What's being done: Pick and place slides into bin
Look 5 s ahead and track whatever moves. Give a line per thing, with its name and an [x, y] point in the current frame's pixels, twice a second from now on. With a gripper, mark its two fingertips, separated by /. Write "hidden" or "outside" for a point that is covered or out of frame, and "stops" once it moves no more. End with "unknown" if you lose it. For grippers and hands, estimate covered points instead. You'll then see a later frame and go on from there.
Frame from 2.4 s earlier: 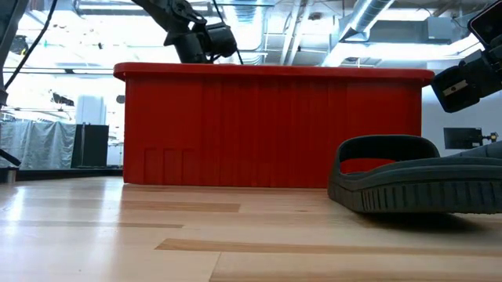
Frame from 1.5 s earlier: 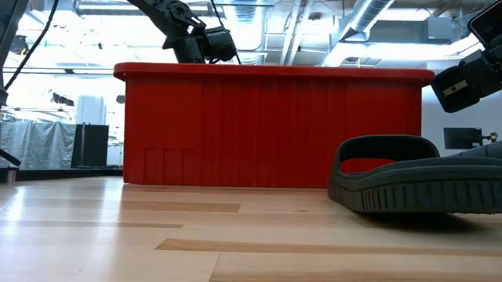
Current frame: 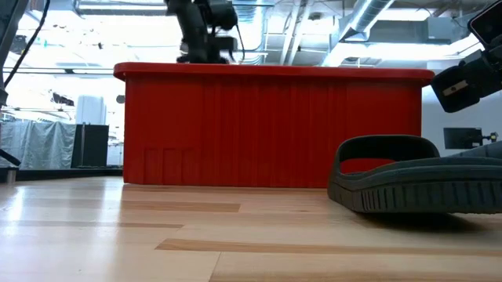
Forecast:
robot's left gripper: [219, 100]/[215, 100] [225, 15]/[226, 9] outside outside outside outside outside outside outside outside outside
robot's right gripper: [493, 55]/[470, 67] [493, 55]/[470, 67] [493, 55]/[470, 67] [493, 55]/[470, 67] [493, 55]/[470, 67] [493, 55]/[470, 67] [488, 32]/[469, 49] outside outside outside [458, 19]/[443, 43]

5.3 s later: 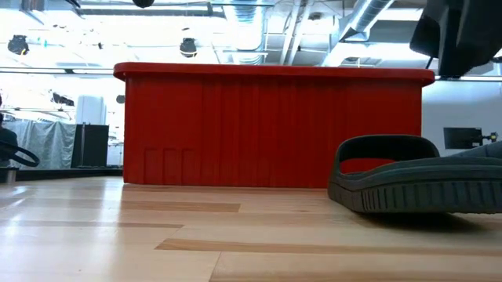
black slide sandal: [418, 177] [418, 177] [418, 177] [418, 177] [418, 177] [418, 179] [416, 188] stops
robot's right gripper: [470, 57]/[452, 79] outside/[474, 106] [489, 129]/[458, 136] [481, 128]/[428, 141] [473, 130]/[423, 140] [490, 180]/[440, 177] [495, 257]/[445, 232] [475, 252]/[446, 237] [467, 246]/[465, 245] [467, 242]/[467, 242] [457, 201]/[457, 201]

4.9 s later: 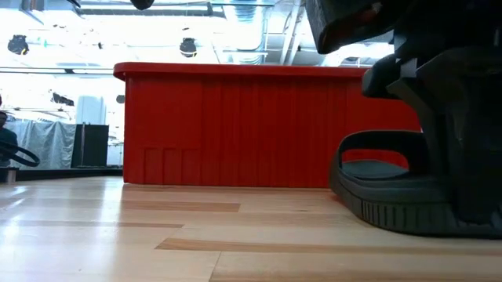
black slide sandal: [416, 188] [409, 174] [398, 112] [371, 53] [330, 30] [289, 6] [282, 6] [283, 19] [290, 31] [296, 51] [298, 80]
robot's right gripper: [452, 208]/[452, 208] [465, 174]/[465, 174] [441, 83]/[441, 83] outside outside outside outside outside [290, 31]/[290, 31] [288, 70]/[288, 70] [289, 98]/[289, 98]

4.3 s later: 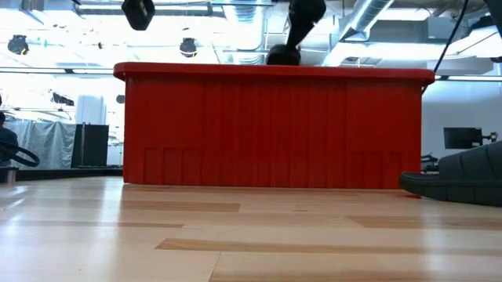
black slide sandal: [294, 38] [298, 72] [299, 92] [301, 108] [302, 119] [302, 131] [298, 149] [296, 155] [296, 157] hidden hidden
robot's right gripper: [288, 54]/[288, 54] [288, 88]/[288, 88] [288, 106]/[288, 106] [292, 117]/[292, 117] [294, 126]/[294, 126] [293, 127]/[293, 127] [292, 150]/[292, 150] [293, 148]/[291, 147] [297, 148]/[293, 144] [297, 140]/[293, 136] [284, 97]/[282, 93]

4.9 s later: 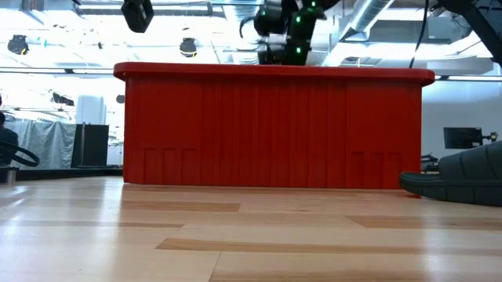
robot's right gripper: [285, 108]/[283, 103] [292, 57]/[292, 52] [323, 26]/[324, 23] outside/[329, 0] outside outside outside outside outside outside outside

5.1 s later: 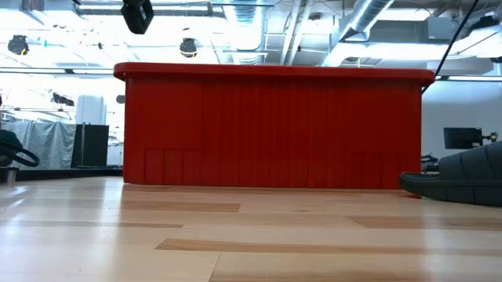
black slide sandal: [474, 178] [474, 178] [475, 166] [476, 165] [476, 162] [469, 167] [450, 165] [426, 121] [386, 48] [337, 6] [314, 2]

